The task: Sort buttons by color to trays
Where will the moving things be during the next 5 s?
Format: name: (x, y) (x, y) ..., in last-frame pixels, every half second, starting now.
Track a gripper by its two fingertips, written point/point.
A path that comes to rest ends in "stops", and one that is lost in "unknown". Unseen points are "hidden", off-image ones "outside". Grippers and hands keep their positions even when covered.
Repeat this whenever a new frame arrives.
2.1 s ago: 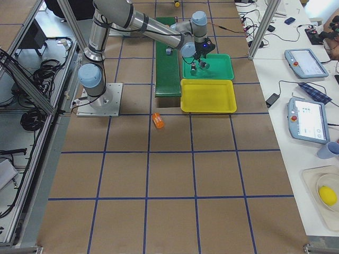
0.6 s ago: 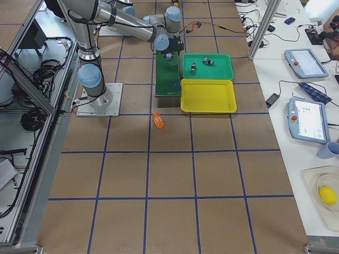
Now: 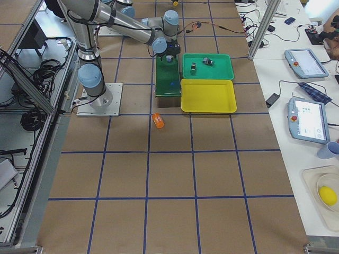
gray-bodied push button: (169, 58) (170, 59) (173, 62) (182, 73) (191, 84) (199, 93) stops
yellow-capped push button: (175, 3) (174, 2) (173, 4) (170, 13) (167, 21) (165, 28) hidden hidden (165, 34) stops
plain orange cylinder: hidden hidden hidden hidden hidden (166, 44) hidden (166, 49) (166, 51) (166, 52) (166, 54)
robot's left gripper: (174, 4)/(179, 4) (173, 2)/(178, 2) (171, 4)/(176, 4) (169, 11)/(174, 12) (164, 22)/(169, 23) (161, 22)/(171, 24) (168, 11)/(179, 13) (169, 1)/(179, 4) outside/(176, 2) outside outside
robot's right gripper: (175, 59)/(162, 61) (173, 59)/(164, 62) (175, 57)/(170, 59) (188, 65)/(182, 68) (200, 82)/(195, 85) (206, 78)/(196, 86) (194, 55)/(183, 64) (178, 39)/(166, 47) (172, 38)/(162, 45) stops

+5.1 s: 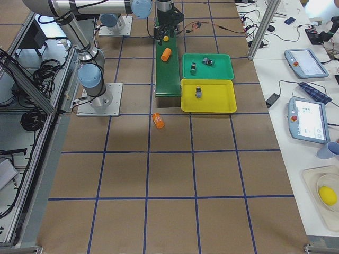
yellow-capped push button: (165, 37) (165, 39) (165, 40) (165, 42) (165, 43) (165, 45) (165, 47) (165, 48) (165, 50) (165, 52) (166, 53)
plain orange cylinder: (166, 55) (166, 56) (166, 58) (166, 60) (166, 62) (166, 64) (166, 66) (166, 68) (166, 70) (166, 72) (167, 74)
robot's right gripper: (172, 38)/(160, 45) (172, 38)/(160, 45) (172, 38)/(160, 45) (170, 35)/(158, 42) (169, 35)/(157, 42) (168, 37)/(156, 43) (167, 37)/(156, 43) (167, 38)/(155, 44) (165, 38)/(153, 44) (164, 39)/(151, 43) (166, 41)/(153, 45)

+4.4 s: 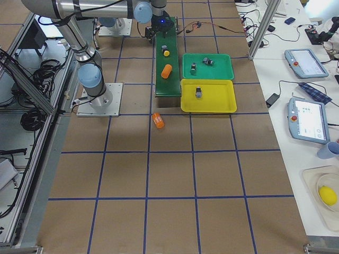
yellow-capped push button: (165, 51) (165, 53) (166, 55) (166, 56) (166, 58) (166, 60) (166, 62) (176, 60) (188, 62) (202, 71) (206, 78)
plain orange cylinder: (166, 71) (167, 73) (167, 75) (167, 77) (167, 79) (167, 81) (167, 83) (167, 85) (167, 87) (167, 89) (167, 99)
robot's right gripper: (164, 38)/(151, 43) (165, 40)/(152, 44) (170, 46)/(157, 49) (171, 52)/(159, 55) (170, 55)/(158, 58) (169, 58)/(157, 60) (167, 59)/(160, 61) (173, 58)/(168, 59) (191, 58)/(186, 60) (201, 68)/(197, 71) (207, 77)/(202, 80)

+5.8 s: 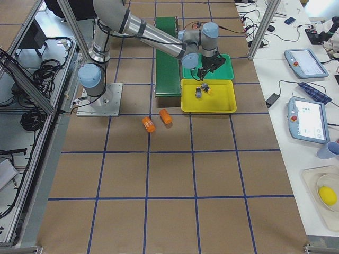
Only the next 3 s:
robot's right gripper: (212, 73)/(203, 80) (195, 55)/(187, 63) (172, 37)/(165, 45) (165, 30)/(163, 40) (167, 32)/(164, 42) stops

